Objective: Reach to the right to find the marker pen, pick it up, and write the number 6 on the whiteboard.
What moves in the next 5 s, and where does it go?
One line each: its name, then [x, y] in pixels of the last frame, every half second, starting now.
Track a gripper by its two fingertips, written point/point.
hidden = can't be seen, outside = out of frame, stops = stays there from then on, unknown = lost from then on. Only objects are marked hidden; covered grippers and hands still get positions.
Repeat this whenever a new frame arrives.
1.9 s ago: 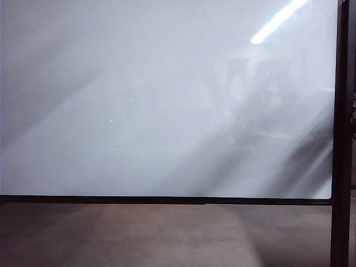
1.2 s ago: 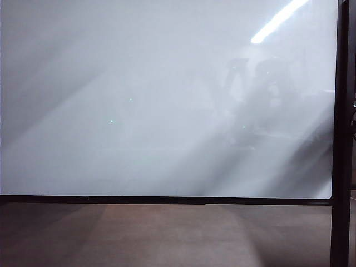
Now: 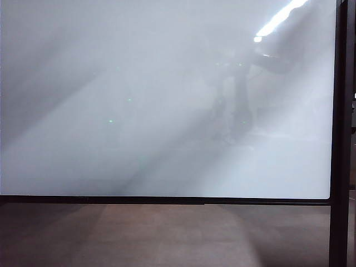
marker pen: hidden hidden [206, 7] [204, 15] [203, 28] [204, 35] [201, 39] [200, 37] [201, 38] [204, 39] [207, 37]
right gripper: outside outside [207, 6]/[211, 3] [205, 13]/[209, 11] [203, 26]/[207, 24] [205, 35]/[209, 32] [202, 39]/[206, 36] [201, 37]/[205, 34] [203, 38]/[207, 35] [206, 41]/[210, 37] [209, 39]/[213, 36]

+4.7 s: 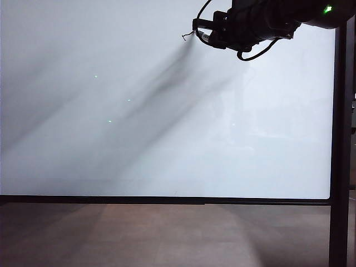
marker pen: [206, 38] [208, 36] [201, 34] [198, 39] [200, 39] [200, 40] [199, 43] [198, 56] [197, 57] [197, 52] [201, 52]
right gripper: [209, 41]/[212, 37] [210, 38]/[213, 35] [204, 36]/[208, 33] [202, 41]/[205, 38] [203, 42]/[207, 39] [203, 43]/[207, 40] [202, 45]/[206, 43] [200, 58]/[204, 54] [199, 58]/[203, 55] [200, 55]/[204, 52] [204, 56]/[208, 53]

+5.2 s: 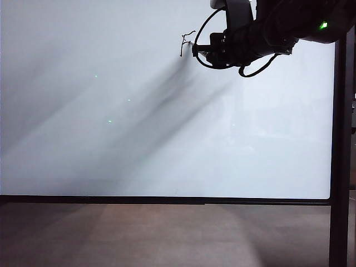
marker pen: [203, 53] [209, 52] [209, 60] [204, 62] [197, 57] [196, 63] [195, 62] [194, 65] [194, 70] [197, 68] [202, 64]
right gripper: [206, 58]/[210, 55] [212, 59]/[216, 56] [212, 68]/[216, 65] [208, 70]/[213, 66] [201, 64]/[206, 61] [199, 69]/[204, 66] [199, 69]/[204, 66] [197, 71]/[202, 68] [197, 77]/[202, 73] [200, 75]/[205, 72] [205, 72]/[209, 68]

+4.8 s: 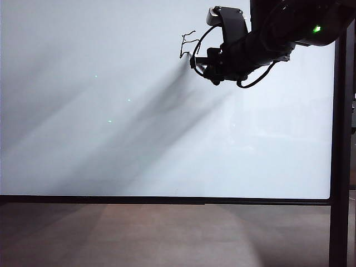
marker pen: [200, 66] [204, 61] [208, 56] hidden hidden hidden hidden hidden hidden hidden hidden
right gripper: [204, 73]/[208, 70] [207, 69]/[212, 65] [211, 64]/[215, 61] outside outside outside outside outside outside outside outside

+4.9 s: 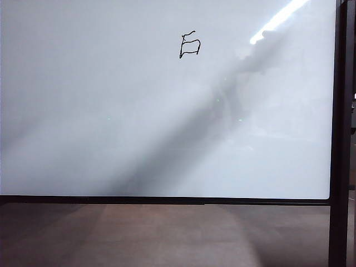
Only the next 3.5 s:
left gripper: outside [8, 40]/[8, 35] [19, 85]/[19, 80] outside outside outside outside outside

